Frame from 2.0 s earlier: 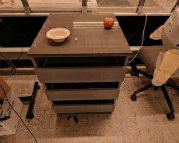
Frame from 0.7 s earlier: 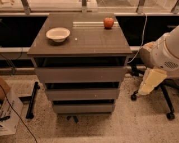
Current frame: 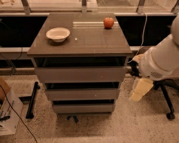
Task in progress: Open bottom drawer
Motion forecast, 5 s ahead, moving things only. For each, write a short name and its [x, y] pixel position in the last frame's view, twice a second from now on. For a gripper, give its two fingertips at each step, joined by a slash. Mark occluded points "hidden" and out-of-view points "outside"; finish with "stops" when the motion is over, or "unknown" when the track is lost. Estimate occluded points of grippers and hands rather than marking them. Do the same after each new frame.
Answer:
robot gripper: [133, 100]/[133, 59] [119, 110]/[118, 72] [111, 115]/[110, 80] [106, 117]/[106, 85] [101, 119]/[102, 89] [97, 121]/[101, 93] [96, 122]/[100, 96] [97, 121]/[102, 98] [96, 121]/[101, 99] [98, 122]/[105, 101] [99, 122]/[106, 102]

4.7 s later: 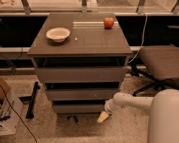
gray drawer: [84, 107] [84, 107] [84, 107] [84, 107] [84, 107] [84, 108] [83, 108] [83, 110] [83, 113] stops
robot gripper: [99, 122]/[105, 101] [99, 121]/[106, 102] [97, 120]/[104, 102] [96, 118]/[103, 102] [95, 118]/[102, 103] [94, 119]/[101, 104] [95, 118]/[100, 105] [95, 117]/[99, 107] [95, 120]/[97, 112] [94, 126]/[99, 112] [94, 128]/[99, 111]

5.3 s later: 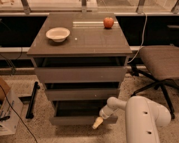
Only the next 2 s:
gray drawer: [84, 113] [84, 114] [83, 117] [83, 119] [83, 121]
robot gripper: [94, 128]/[99, 111] [97, 128]/[101, 112] [100, 130]/[103, 116] [99, 135]/[103, 121] [98, 141]/[103, 125]

